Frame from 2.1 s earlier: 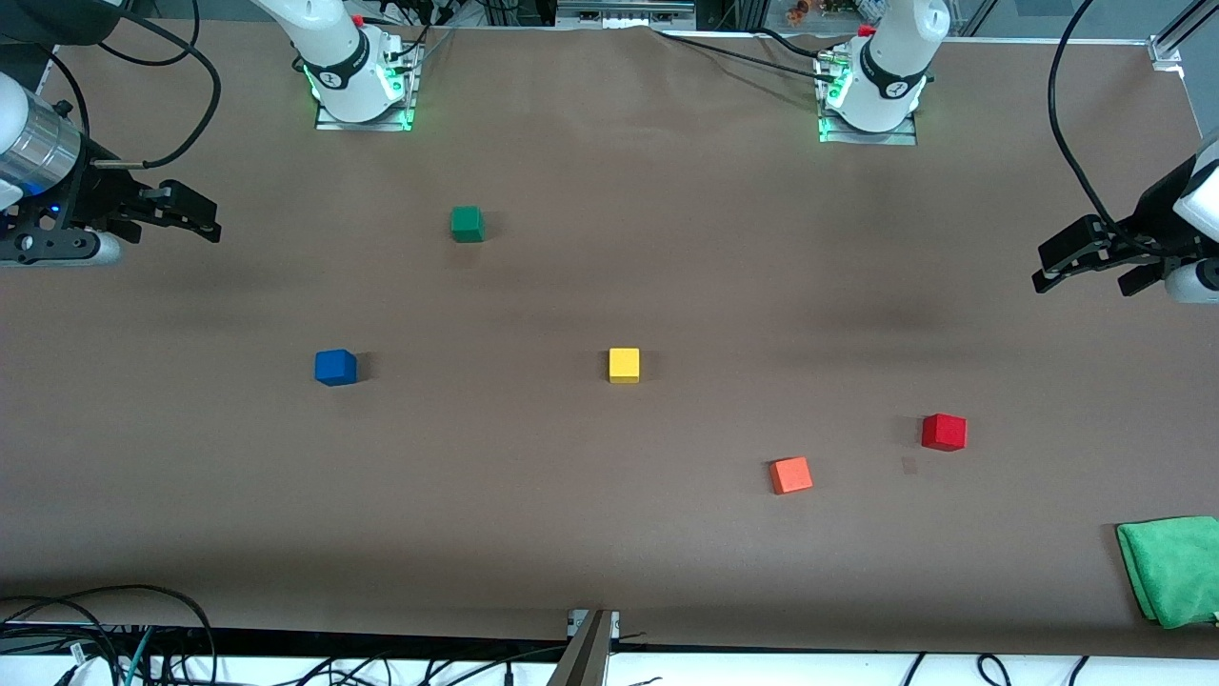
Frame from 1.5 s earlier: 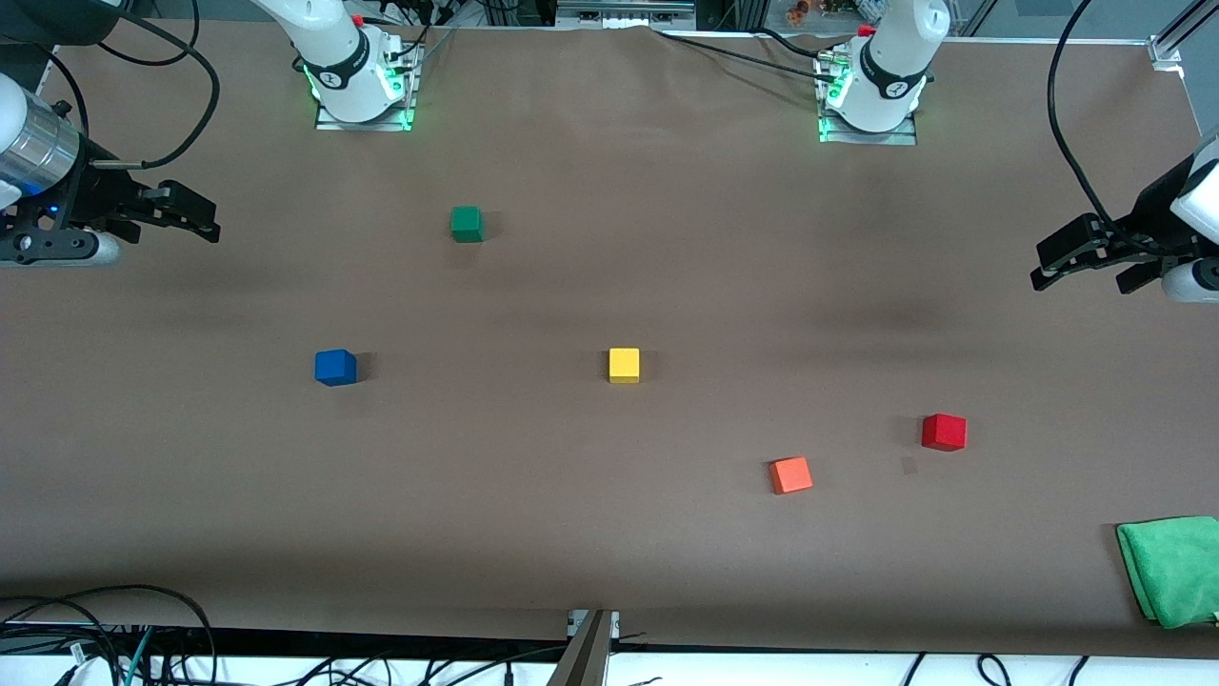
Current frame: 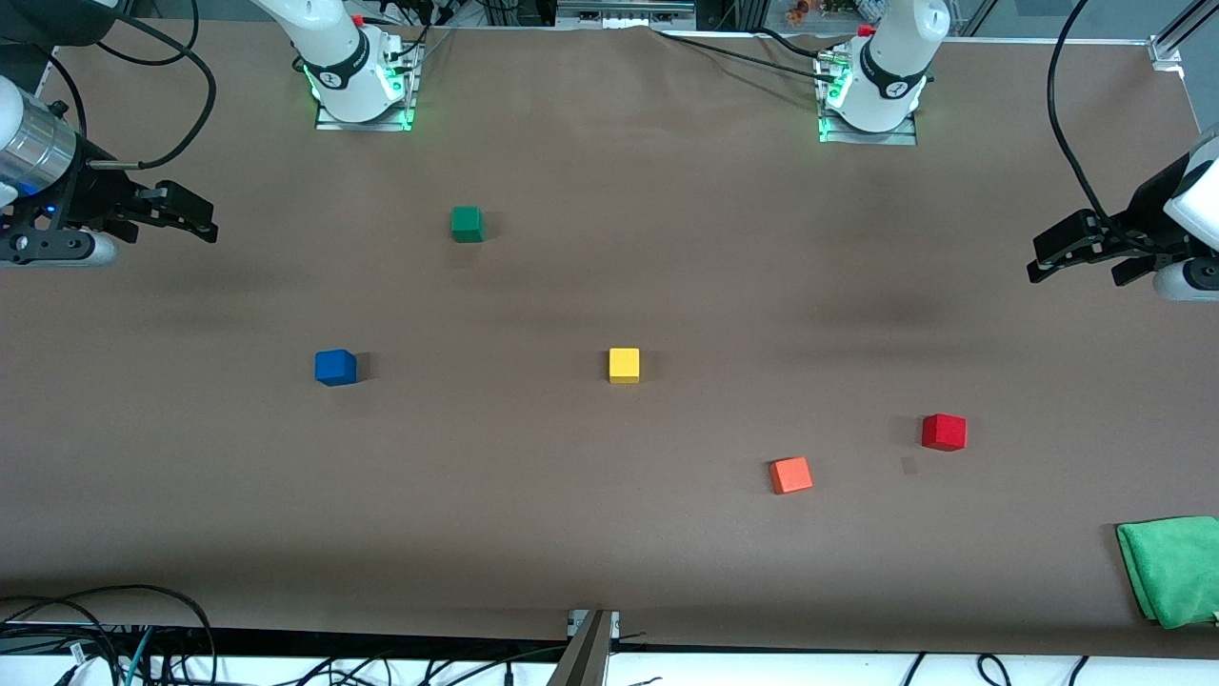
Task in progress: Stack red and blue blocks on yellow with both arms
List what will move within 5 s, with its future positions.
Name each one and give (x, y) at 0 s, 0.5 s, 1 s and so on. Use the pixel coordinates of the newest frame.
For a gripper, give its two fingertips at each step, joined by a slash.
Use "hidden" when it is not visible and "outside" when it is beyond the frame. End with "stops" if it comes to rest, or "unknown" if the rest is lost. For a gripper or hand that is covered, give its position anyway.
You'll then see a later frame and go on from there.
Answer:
robot's left gripper: (1032, 274)/(1111, 277) (1031, 273)/(1110, 275) (1031, 272)/(1109, 275) (1033, 272)/(1112, 274) (1033, 268)/(1111, 271) (997, 290)/(1068, 295) (987, 307)/(1056, 312) (965, 384)/(1026, 391) (962, 418)/(1017, 425) (936, 437)/(991, 442) (927, 430)/(980, 434)
robot's right gripper: (139, 236)/(211, 236) (139, 236)/(211, 236) (139, 236)/(211, 236) (139, 236)/(211, 236) (139, 236)/(211, 236) (130, 237)/(204, 236) (153, 271)/(223, 266) (176, 299)/(240, 296) (247, 348)/(302, 344) (293, 373)/(343, 370) (312, 374)/(356, 371)

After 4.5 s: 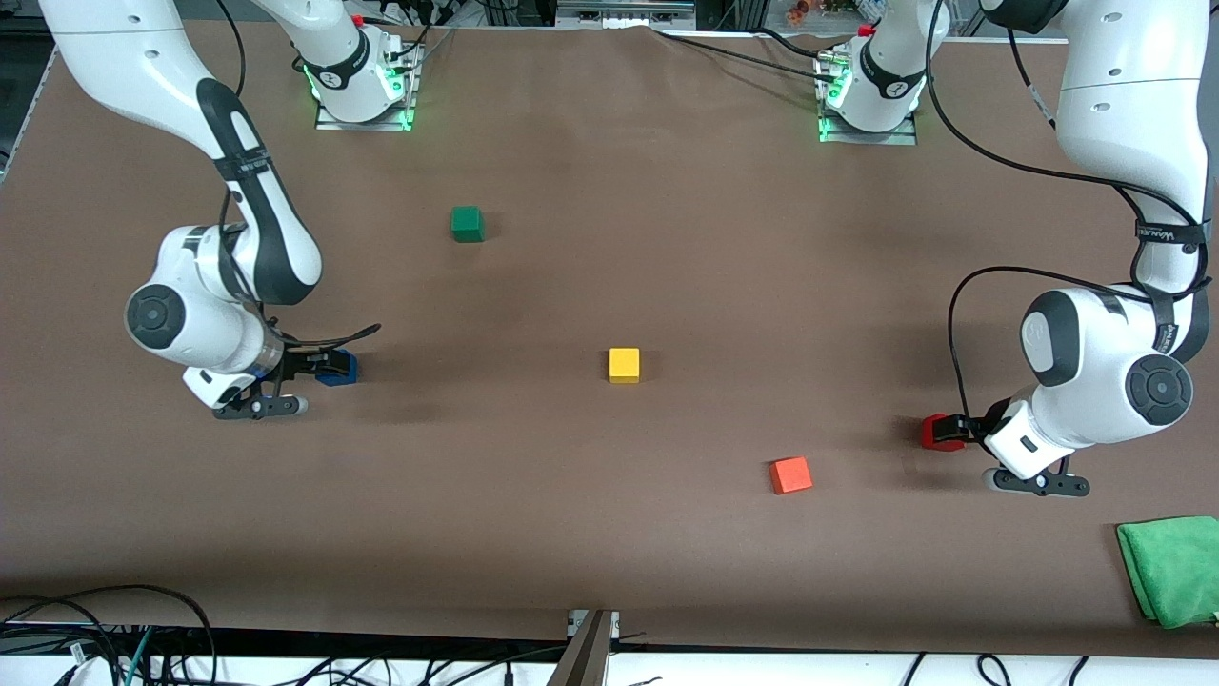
blue block: (335, 366) (335, 366) (335, 366) (335, 366) (335, 366) (326, 364) (285, 338) (221, 306) (209, 299) (216, 301) (219, 301)
red block: (943, 433) (943, 433) (943, 433) (943, 433) (943, 433) (943, 433) (943, 433) (943, 433) (924, 414) (901, 391) hidden
robot's left gripper: (936, 437)/(991, 443) (926, 428)/(978, 433) (915, 424)/(965, 429) (938, 426)/(990, 432) (924, 426)/(976, 432) (923, 435)/(971, 440) (926, 437)/(970, 442) (932, 439)/(963, 442) (926, 439)/(957, 440) (878, 396)/(911, 391) (749, 351)/(782, 340)
robot's right gripper: (294, 373)/(343, 370) (313, 374)/(356, 370) (317, 372)/(357, 369) (315, 374)/(355, 370) (322, 372)/(350, 370) (313, 371)/(342, 368) (267, 344)/(299, 341) (192, 305)/(229, 300) stops

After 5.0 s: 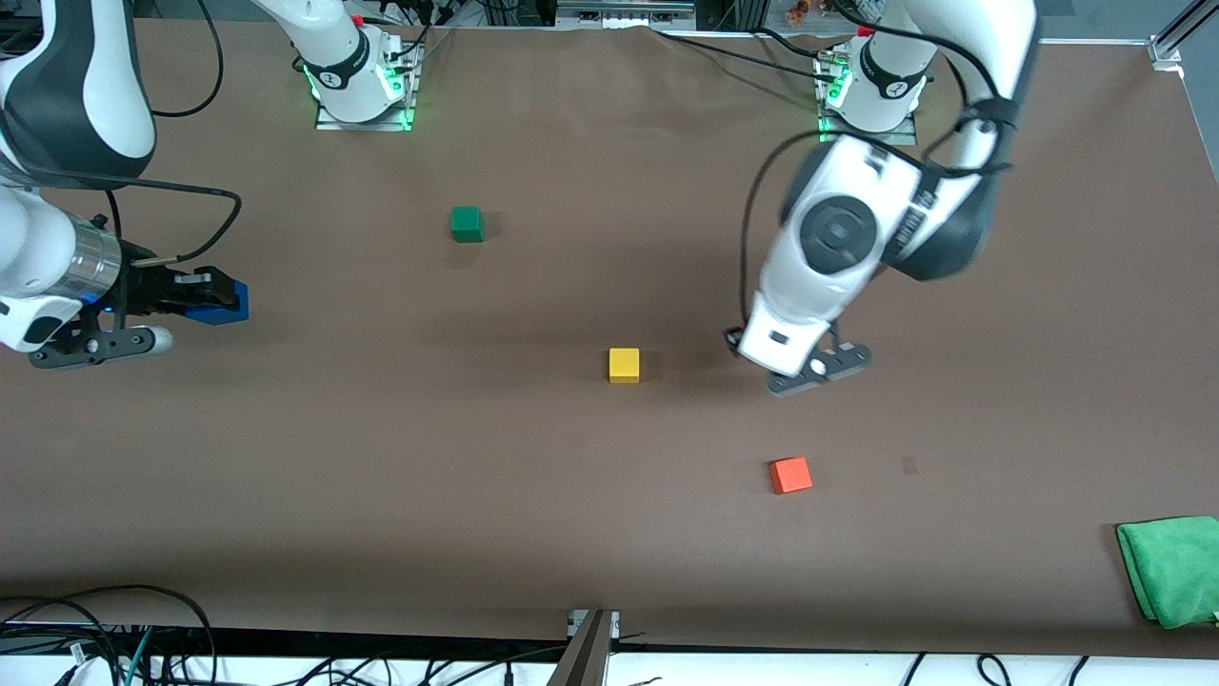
robot's left gripper: (749, 351)/(782, 340) (680, 334)/(711, 318) (621, 333)/(652, 318) (607, 350)/(636, 335) (615, 345)/(644, 332) (618, 347)/(646, 334) (624, 346)/(653, 336) (611, 360)/(641, 350) (622, 368)/(651, 358) (615, 368)/(645, 358) (605, 361)/(634, 351)

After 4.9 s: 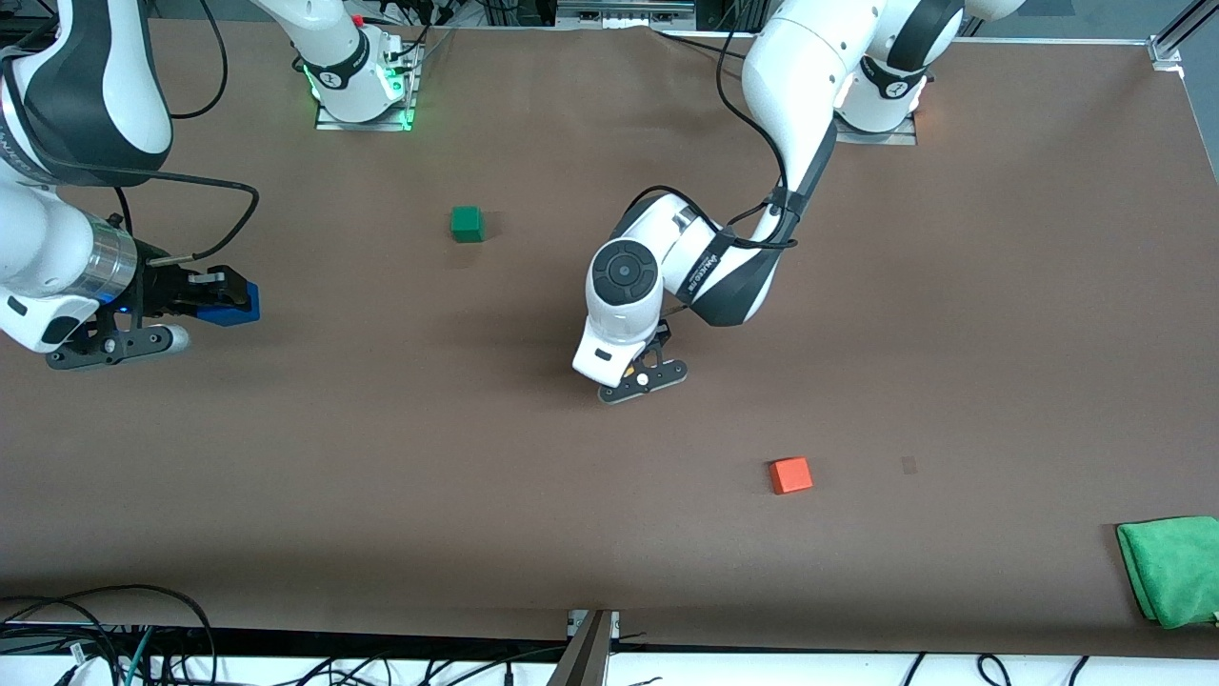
blue block: (231, 301) (231, 301) (231, 301) (235, 301) (244, 301) (253, 301) (255, 301) (261, 300) (262, 299) (262, 298) (274, 297)
robot's left gripper: (606, 362)/(636, 353) (607, 362)/(636, 352) (610, 364)/(640, 354) (611, 365)/(640, 355) (605, 367)/(651, 352) (604, 363)/(653, 346) (571, 286)/(629, 268) (633, 258)/(698, 240) (752, 232)/(827, 219) (895, 233)/(974, 227) (1004, 249)/(1081, 252)
robot's right gripper: (209, 311)/(247, 304) (209, 311)/(247, 304) (209, 311)/(247, 304) (209, 311)/(247, 304) (228, 309)/(266, 303) (233, 309)/(271, 302) stops

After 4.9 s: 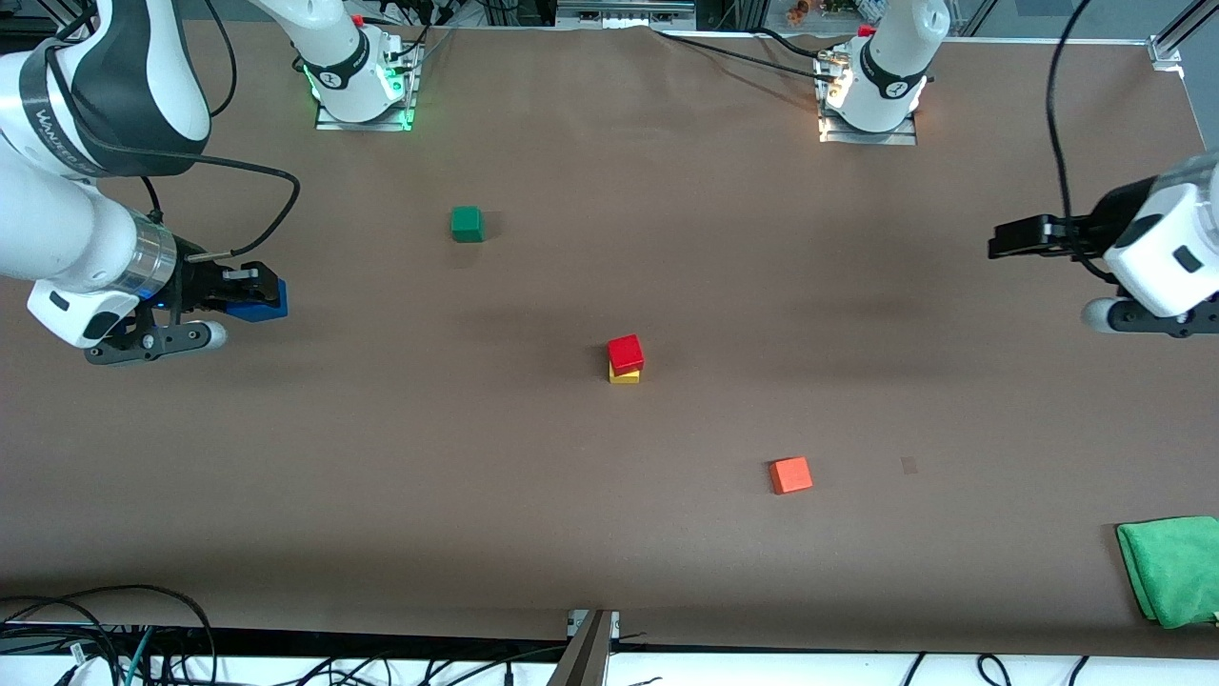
blue block: (261, 297) (355, 299) (507, 313) (602, 320) (617, 334) stops
robot's left gripper: (994, 248)/(1071, 250) (1045, 255)/(1123, 263) (1007, 324)/(1078, 331) (957, 346)/(1023, 355) (979, 293)/(1049, 302) (989, 256)/(1060, 267) (1019, 227)/(1097, 234) (988, 272)/(1062, 278) (1010, 276)/(1087, 279) (979, 296)/(1054, 298) (1010, 280)/(1087, 285)
robot's right gripper: (237, 306)/(275, 300) (312, 302)/(350, 298) (497, 313)/(533, 315) (582, 322)/(615, 326) (603, 339)/(635, 342) stops

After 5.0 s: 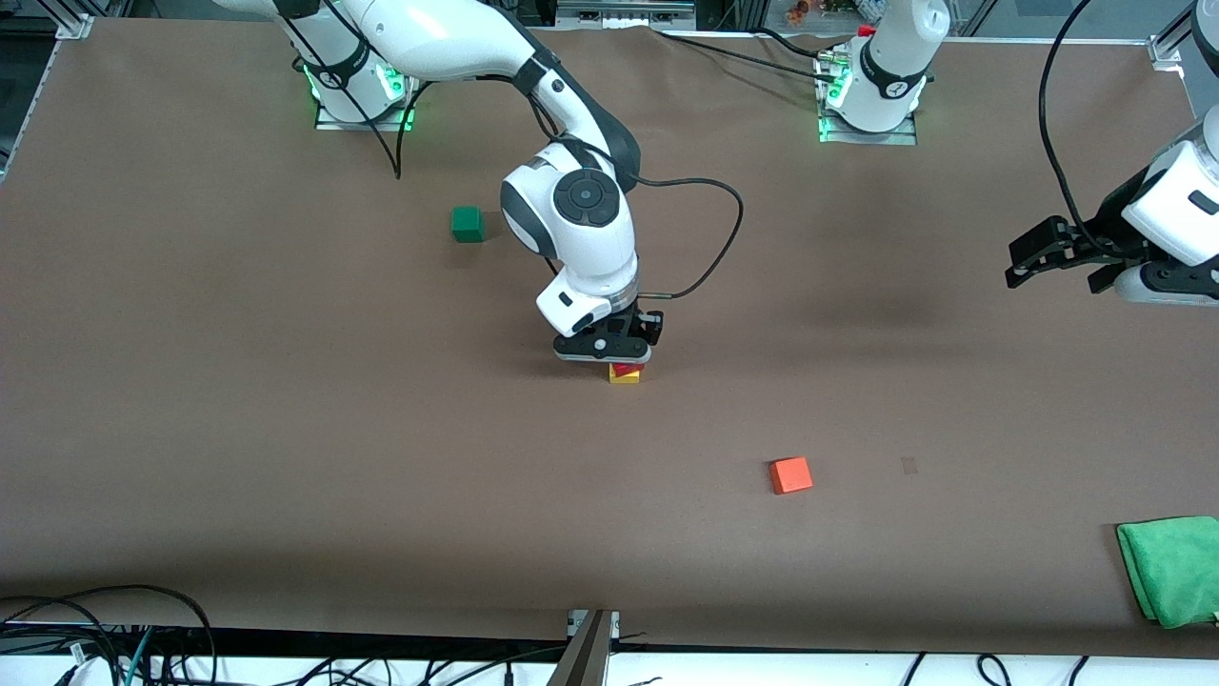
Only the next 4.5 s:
robot's left gripper: (1010, 280)/(1087, 285) (1003, 274)/(1079, 281) (993, 272)/(1069, 280) (1000, 275)/(1076, 281) (1017, 275)/(1093, 280) (1039, 292)/(1117, 296) (1040, 302)/(1120, 314) (1028, 299)/(1107, 309) stops
robot's right gripper: (602, 346)/(638, 348) (592, 345)/(647, 348) (520, 349)/(582, 357) (367, 316)/(434, 327) (225, 234)/(292, 241) (159, 200)/(231, 205) (132, 195)/(205, 199) (128, 192)/(201, 195) (119, 200)/(194, 203) (109, 202)/(185, 206)

